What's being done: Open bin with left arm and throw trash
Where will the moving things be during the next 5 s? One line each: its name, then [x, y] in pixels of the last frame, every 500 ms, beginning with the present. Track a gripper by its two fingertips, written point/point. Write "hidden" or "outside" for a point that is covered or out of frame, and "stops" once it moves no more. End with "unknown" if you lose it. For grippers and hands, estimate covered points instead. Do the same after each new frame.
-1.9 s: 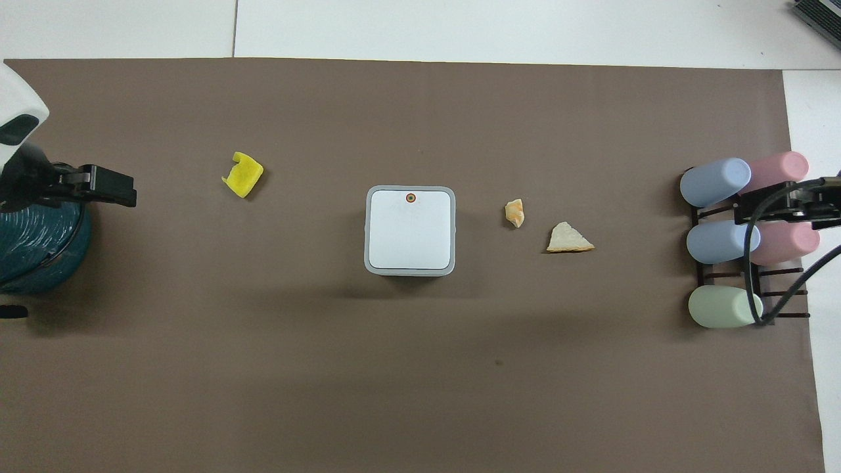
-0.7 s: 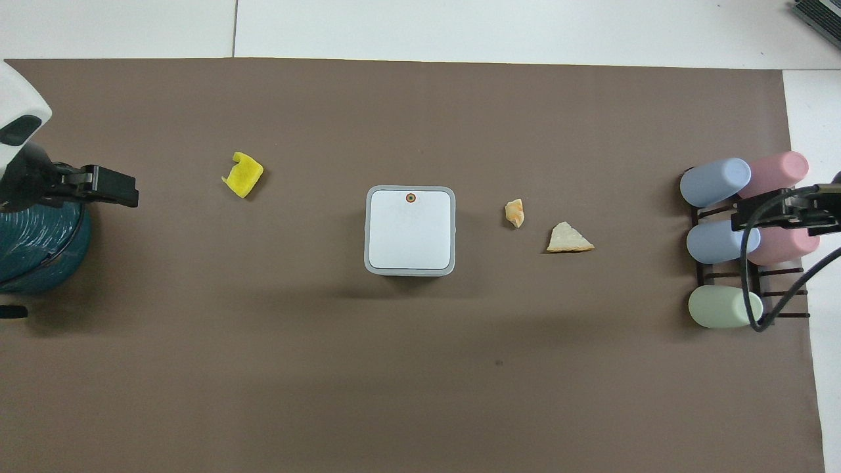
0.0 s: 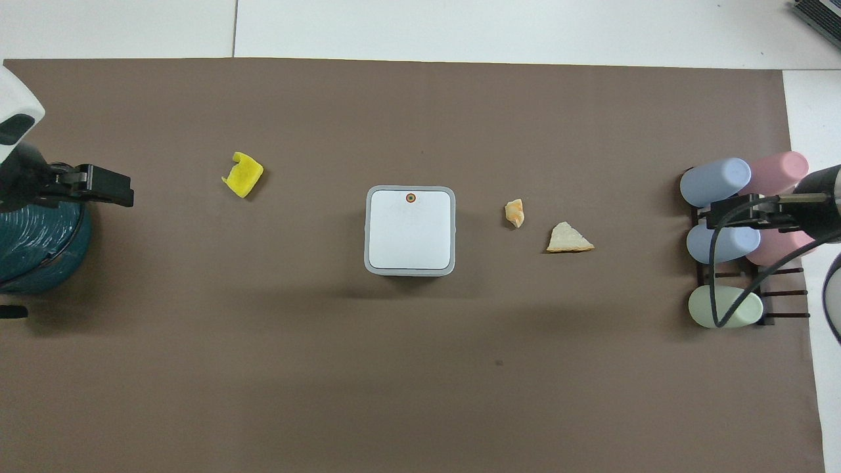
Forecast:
beige triangular scrap: [569, 239] [569, 239] [569, 239] [569, 239] [569, 239] [569, 239] [568, 238] [566, 236] [572, 221] [582, 206] [602, 197]
robot's left gripper: [125, 196]/[54, 199] [125, 197]/[54, 199] [131, 197]/[60, 198] [151, 200]/[80, 198] [215, 194]/[147, 188] [234, 187]/[215, 185] [273, 184]/[272, 184] [326, 175]/[325, 175] [362, 179]/[362, 179] [388, 181]/[387, 181] [407, 189]/[406, 189]
robot's right gripper: [774, 223]/[707, 221] [711, 213]/[651, 215] [635, 206]/[591, 229] [610, 216]/[579, 248] [604, 226]/[578, 260] [596, 225]/[572, 254] [581, 230]/[566, 249] [577, 231]/[568, 241] [582, 222]/[576, 226] [598, 210]/[589, 212] [613, 211]/[604, 212]

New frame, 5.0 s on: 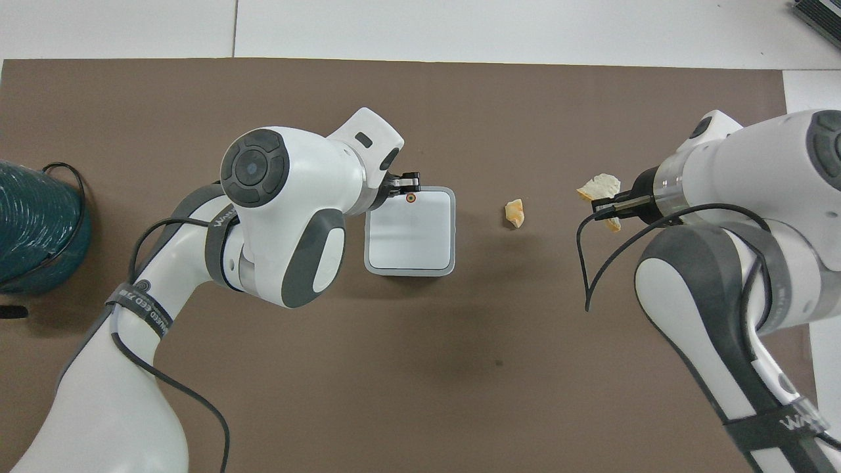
white bin lid: [410, 230] [410, 230] [410, 236] [409, 255] stops
beige triangular scrap: [603, 197] [608, 200] [587, 205] [573, 202] [498, 196] [429, 199] [415, 211] [407, 232] stops
robot's left gripper: [408, 190]/[407, 190] [410, 192]/[409, 192] [408, 189]/[407, 189] [328, 170]/[328, 170] [275, 159]/[263, 160] [248, 143]/[190, 150] [222, 135]/[167, 143] [250, 149]/[204, 150] [256, 168]/[212, 164] [264, 182]/[222, 173] [256, 179]/[238, 175]
robot's right gripper: [613, 211]/[605, 212] [596, 215]/[587, 217] [592, 216]/[583, 217] [588, 216]/[578, 216] [494, 205]/[485, 207] [440, 208]/[432, 211] [432, 216]/[425, 220] [440, 213]/[416, 226] [452, 204]/[406, 229] [525, 164]/[473, 182] [563, 189]/[515, 197]

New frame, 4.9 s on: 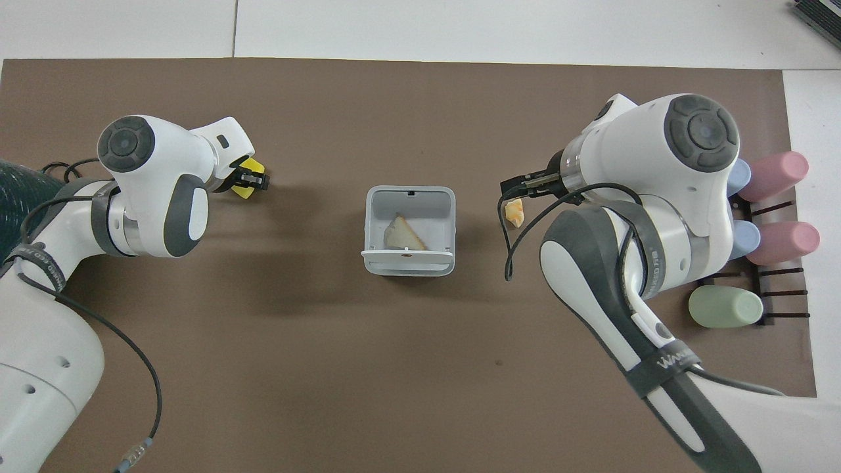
yellow scrap: [246, 177] [244, 177] [262, 160] [337, 179] [395, 222] [396, 250] stops
small orange scrap: [515, 213] [515, 213] hidden [519, 210] [557, 181] [584, 166] [530, 174] [468, 187] [411, 214] [419, 226] [423, 223]
robot's left gripper: [261, 180]/[233, 174] [247, 174]/[245, 174] [265, 159]/[263, 159] [339, 174]/[337, 174] [399, 215]/[397, 215] [417, 223]/[389, 222] [405, 211]/[350, 210] [243, 164]/[184, 173] [168, 176]/[103, 181] [110, 185]/[34, 190] [118, 188]/[44, 189]
robot's right gripper: [562, 184]/[513, 193] [544, 197]/[500, 205] [534, 205]/[494, 215] [522, 214]/[513, 216] [555, 187]/[551, 188] [586, 170]/[582, 170] [541, 173]/[537, 173] [463, 188]/[459, 188] [417, 220]/[413, 219] [422, 228]/[402, 226] [438, 229]/[390, 224]

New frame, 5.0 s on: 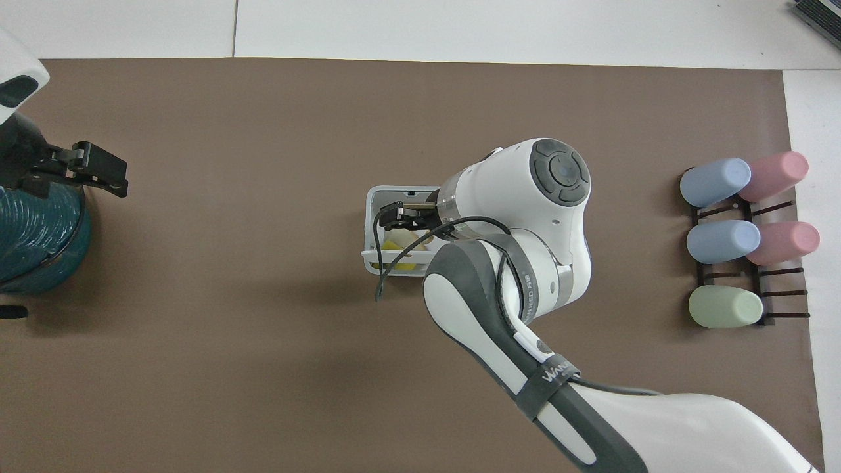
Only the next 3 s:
robot's left gripper: [118, 187]/[44, 189] [119, 173]/[45, 174] [127, 165]/[55, 165] [131, 168]/[60, 168] [132, 170]/[61, 171] [133, 173]/[62, 173] [129, 178]/[58, 178]
robot's right gripper: [438, 229]/[390, 224] [428, 226]/[379, 222] [527, 162]/[473, 164] [656, 154]/[594, 150] [787, 202]/[715, 199] [809, 226]/[738, 222] [811, 224]/[740, 223]

